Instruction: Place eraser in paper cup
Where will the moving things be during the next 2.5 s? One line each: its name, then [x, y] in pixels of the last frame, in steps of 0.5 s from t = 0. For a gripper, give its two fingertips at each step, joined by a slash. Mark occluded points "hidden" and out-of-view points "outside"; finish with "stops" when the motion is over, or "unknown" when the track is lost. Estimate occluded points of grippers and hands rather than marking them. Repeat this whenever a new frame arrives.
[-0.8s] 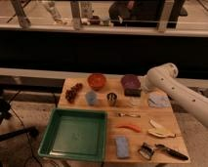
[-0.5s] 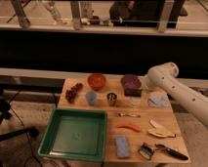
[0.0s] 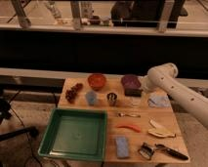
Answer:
robot's right gripper: [141, 98]/[138, 79] [141, 97]/[137, 77] [141, 95]/[138, 75] [143, 92]/[140, 73] [143, 94]/[140, 74] [143, 96]/[140, 76]

